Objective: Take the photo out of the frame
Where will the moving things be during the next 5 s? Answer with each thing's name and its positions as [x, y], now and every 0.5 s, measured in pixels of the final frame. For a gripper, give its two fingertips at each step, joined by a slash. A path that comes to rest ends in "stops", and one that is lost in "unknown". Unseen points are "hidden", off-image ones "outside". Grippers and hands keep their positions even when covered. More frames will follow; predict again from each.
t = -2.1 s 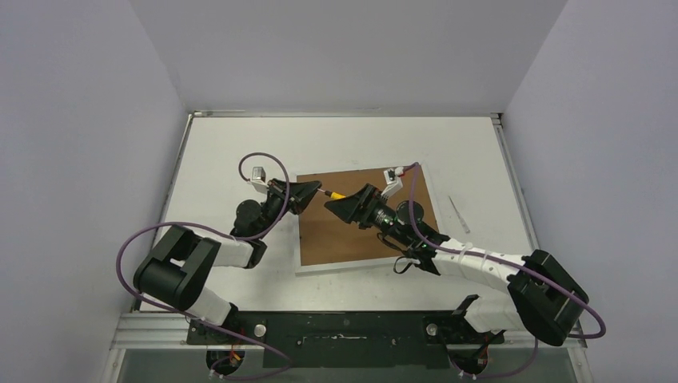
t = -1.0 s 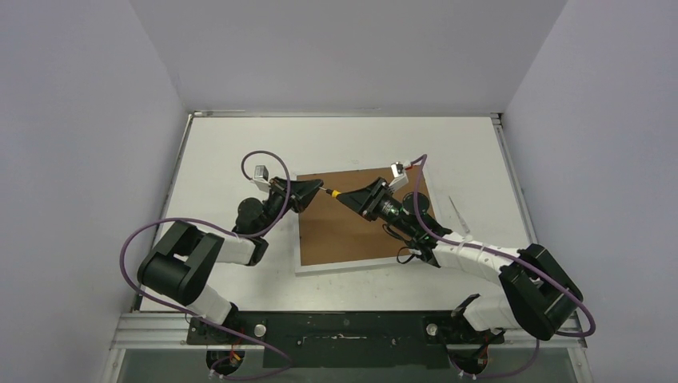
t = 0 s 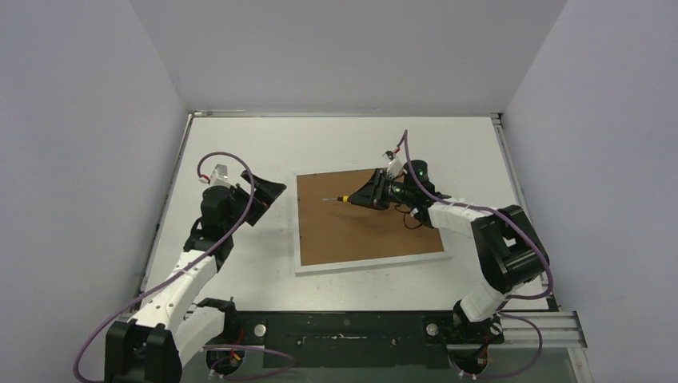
yellow screwdriver: [343, 199] [330, 202] [321, 199] [320, 196] [320, 195] [320, 194] [320, 193] [320, 191] [318, 189] [314, 183] [308, 182]
robot's left gripper: [269, 203]/[284, 185] [273, 222]/[284, 210] [280, 212]/[288, 203] [284, 204]/[290, 198] [288, 200]/[293, 195] [292, 200]/[296, 198] [293, 196]/[294, 196] stops
robot's right gripper: [349, 199]/[352, 201] [332, 205]/[334, 207] [325, 198]/[328, 200] [325, 196]/[327, 198] [325, 195]/[327, 197] [323, 194]/[326, 196] [322, 192]/[325, 195] [322, 192]/[325, 194] [319, 187]/[322, 190] [312, 179]/[316, 181] [303, 183]/[308, 184]

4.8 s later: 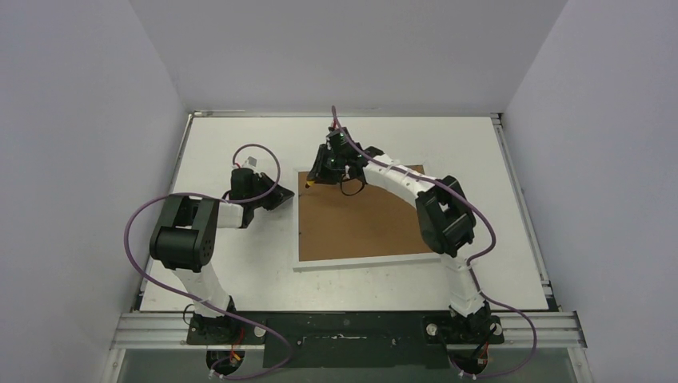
yellow screwdriver: [310, 181] [304, 184] hidden [311, 188] [331, 207] [339, 220] [331, 231] stops
robot's left gripper: [294, 194]/[294, 193] [294, 196]/[294, 195] [294, 196]/[294, 195] [293, 198]/[294, 197] [290, 199]/[294, 196] [293, 228]/[298, 224] [298, 236]/[301, 233] [300, 240]/[303, 238] [300, 239]/[303, 237] [300, 237]/[303, 235] [295, 242]/[299, 240]
robot's right gripper: [307, 181]/[312, 182] [299, 184]/[305, 185] [294, 186]/[300, 185] [300, 187]/[306, 186] [341, 197]/[345, 198] [344, 218]/[347, 219] [331, 228]/[334, 229] stops

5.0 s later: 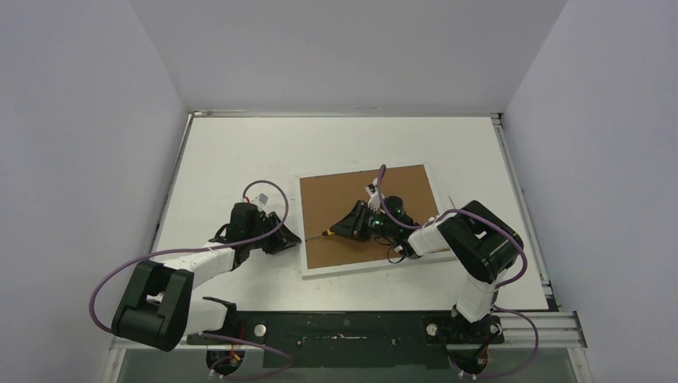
robot's right gripper: [331, 230]/[334, 231] [329, 230]/[332, 232] [330, 230]/[332, 232] [332, 231]/[335, 233] [331, 232]/[334, 234] [329, 230]/[332, 232] [327, 225]/[330, 227] [318, 222]/[322, 223] [304, 225]/[310, 224] [299, 226]/[306, 224] [361, 186]/[366, 187]

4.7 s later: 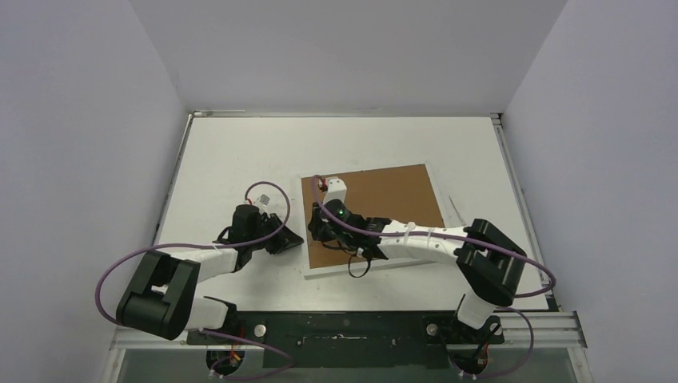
yellow screwdriver: hidden hidden [465, 209] [475, 208] [469, 210] hidden [484, 185] stops
robot's left gripper: [301, 241]/[303, 239] [293, 243]/[301, 238] [292, 236]/[302, 231] [291, 236]/[302, 231] [291, 236]/[302, 231] [289, 236]/[300, 230] [281, 234]/[301, 226] [280, 232]/[305, 223] [271, 232]/[298, 221] [290, 241]/[309, 235] [304, 233]/[305, 232]
robot's right gripper: [310, 225]/[316, 224] [415, 171]/[419, 174] [472, 202]/[472, 208] [478, 206]/[476, 211] [474, 198]/[467, 219] [461, 180]/[468, 203] [388, 203]/[411, 203] [348, 242]/[369, 223] [362, 227]/[389, 209] [356, 239]/[382, 219] [344, 260]/[365, 234]

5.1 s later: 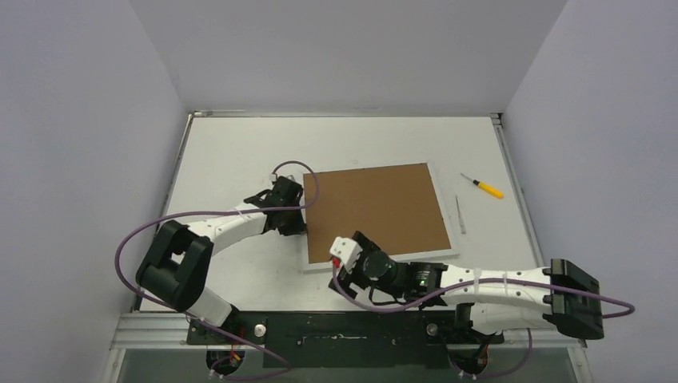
robot's left gripper: [302, 231]/[304, 230] [291, 232]/[294, 231] [295, 215]/[296, 215] [289, 244]/[304, 240] [291, 258]/[303, 254] [297, 252]/[302, 251] [293, 254]/[298, 252] [293, 251]/[297, 250] [298, 236]/[299, 236] [289, 229]/[299, 225] [293, 239]/[311, 227]
robot's right gripper: [334, 278]/[350, 247] [333, 284]/[338, 250] [334, 275]/[335, 244] [334, 273]/[341, 240] [334, 278]/[343, 244] [333, 294]/[337, 260] [324, 284]/[323, 252] [316, 272]/[313, 245] [319, 266]/[316, 252] [325, 262]/[324, 255] [326, 257]/[326, 250]

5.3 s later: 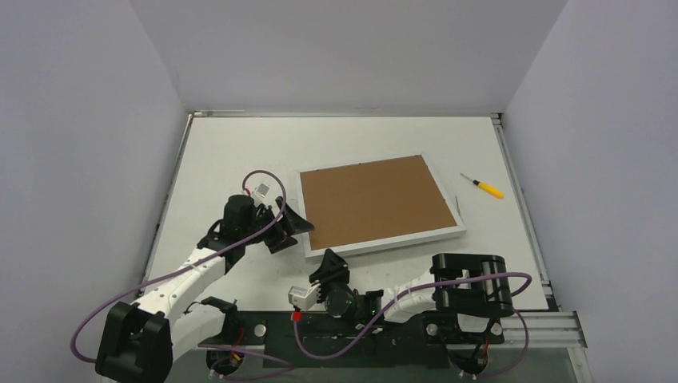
white picture frame with brown backing: [373, 201] [373, 201] [372, 201] [366, 200] [363, 198] [359, 197] [356, 196] [354, 192] [352, 185] [349, 182] [345, 176]
robot's left gripper: [297, 239]/[313, 226] [301, 240]/[312, 226] [306, 230]/[309, 225] [299, 226]/[302, 221] [295, 218]/[298, 213] [292, 218]/[295, 213] [289, 217]/[292, 212] [277, 208]/[283, 192] [259, 203]/[264, 186] [251, 208]/[258, 191] [260, 212]/[266, 198]
robot's right gripper: [326, 256]/[326, 249] [325, 257]/[325, 251] [323, 255]/[323, 248] [328, 251]/[345, 225] [335, 267]/[344, 239] [337, 260]/[341, 239] [341, 243]/[343, 237] [336, 237]/[339, 230] [333, 221]/[338, 213] [322, 207]/[329, 197] [323, 189]/[333, 179]

